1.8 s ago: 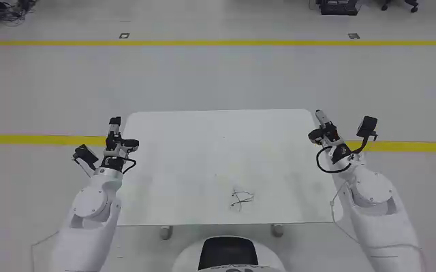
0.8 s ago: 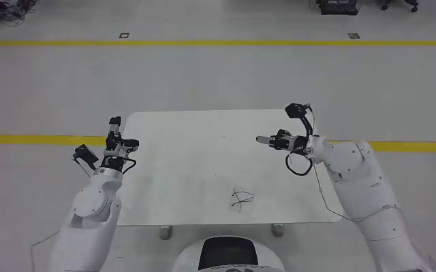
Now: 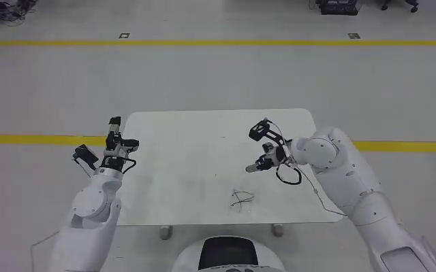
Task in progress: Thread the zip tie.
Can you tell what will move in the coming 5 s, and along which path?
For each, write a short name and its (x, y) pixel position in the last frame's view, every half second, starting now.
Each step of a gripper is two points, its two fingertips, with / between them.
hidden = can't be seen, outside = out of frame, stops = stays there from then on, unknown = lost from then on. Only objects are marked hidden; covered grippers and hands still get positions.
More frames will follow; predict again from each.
robot's right gripper: (245, 172)/(266, 151) (239, 189)/(255, 162) (239, 207)/(249, 174) (242, 213)/(249, 179) (243, 215)/(248, 180) (240, 213)/(243, 177) (240, 212)/(243, 176) (240, 211)/(243, 175) (236, 213)/(239, 176) (238, 216)/(242, 181) (240, 210)/(241, 192)

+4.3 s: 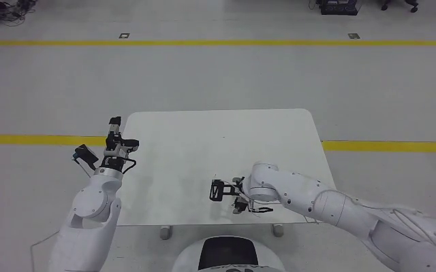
black zip tie: (239, 200) (239, 200) (239, 200) (239, 200) (239, 200) (239, 200) (239, 200) (239, 200) (239, 198) (239, 195) (239, 188)
robot's right gripper: (235, 216)/(239, 180) (241, 211)/(243, 189) (239, 207)/(241, 194) (238, 207)/(240, 198) (239, 206)/(239, 201) (239, 203)/(239, 202) (239, 204)/(239, 201) (239, 202)/(239, 202) (240, 200)/(240, 200) (238, 192)/(238, 192) (238, 190)/(239, 189)

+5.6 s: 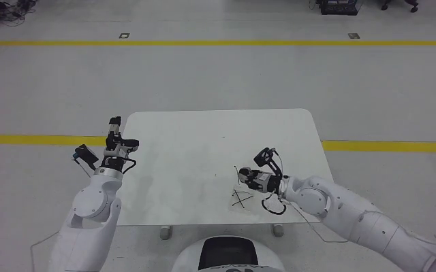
black zip tie: (238, 175) (237, 176) (245, 164) (244, 162) (240, 155) (241, 151) (241, 151) (243, 150) (247, 149) (247, 150) (243, 150)
robot's left gripper: (132, 142)/(116, 118) (132, 142)/(116, 118) (132, 142)/(116, 118) (133, 141)/(117, 118) (154, 139)/(157, 122) (177, 136)/(202, 140) (186, 139)/(215, 152) (189, 138)/(220, 163) (206, 133)/(231, 167) (213, 131)/(234, 166) (216, 129)/(230, 165)
robot's right gripper: (237, 175)/(237, 175) (236, 174)/(236, 174) (244, 162)/(244, 162) (243, 160)/(243, 160) (239, 154)/(239, 154) (240, 150)/(240, 151) (241, 149)/(241, 149) (242, 149)/(242, 150) (247, 148)/(247, 149) (247, 149)/(247, 149) (243, 148)/(243, 148)

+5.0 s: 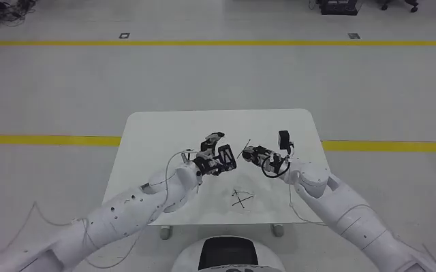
black zip tie: (243, 150) (237, 148) (236, 147) (235, 147) (234, 147) (231, 147) (228, 146) (217, 145) (213, 146) (215, 151) (222, 156)
robot's left gripper: (216, 129)/(230, 165) (217, 126)/(233, 162) (220, 128)/(232, 163) (227, 141)/(231, 153) (229, 144)/(231, 152) (232, 149)/(232, 150) (228, 147)/(228, 148) (218, 141)/(219, 142) (212, 147)/(212, 147) (214, 148)/(214, 148) (218, 152)/(218, 152)
robot's right gripper: (243, 148)/(243, 148) (237, 146)/(237, 147) (237, 145)/(237, 145) (235, 145)/(235, 145) (234, 146)/(234, 146) (233, 146)/(233, 147) (234, 139)/(235, 152) (245, 133)/(246, 160) (253, 134)/(253, 159) (255, 141)/(255, 165) (264, 153)/(259, 173)

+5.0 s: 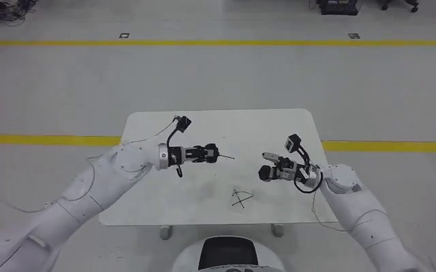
black zip tie: (222, 156) (225, 153) (228, 150) (232, 157) (234, 160) stops
robot's left gripper: (218, 152)/(218, 152) (217, 153)/(217, 152) (220, 150)/(220, 150) (224, 154)/(224, 154) (225, 157)/(225, 157) (225, 160)/(225, 160) (225, 160)/(225, 160) (225, 160)/(225, 160) (226, 162)/(226, 161) (223, 170)/(220, 149) (230, 178)/(225, 154)
robot's right gripper: (264, 153)/(259, 173) (264, 159)/(256, 177) (262, 156)/(249, 174) (259, 155)/(246, 172) (258, 154)/(245, 170) (260, 157)/(245, 172) (252, 158)/(244, 167) (249, 159)/(246, 164) (248, 162)/(247, 162) stops

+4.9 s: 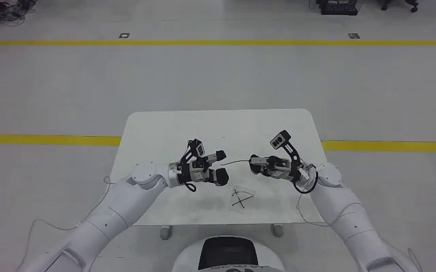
black zip tie: (236, 162) (231, 163) (229, 163) stops
robot's left gripper: (227, 178)/(223, 153) (232, 176)/(227, 152) (232, 175)/(228, 152) (235, 168)/(233, 156) (234, 167)/(232, 155) (235, 168)/(233, 156) (235, 168)/(233, 157) (235, 169)/(233, 157) (235, 169)/(234, 158) (235, 167)/(234, 160) (236, 167)/(236, 163)
robot's right gripper: (249, 160)/(249, 161) (244, 162)/(244, 162) (240, 161)/(239, 162) (238, 162)/(238, 162) (240, 163)/(240, 164) (242, 162)/(242, 163) (240, 162)/(240, 162) (240, 162)/(240, 162) (239, 163)/(238, 163) stops

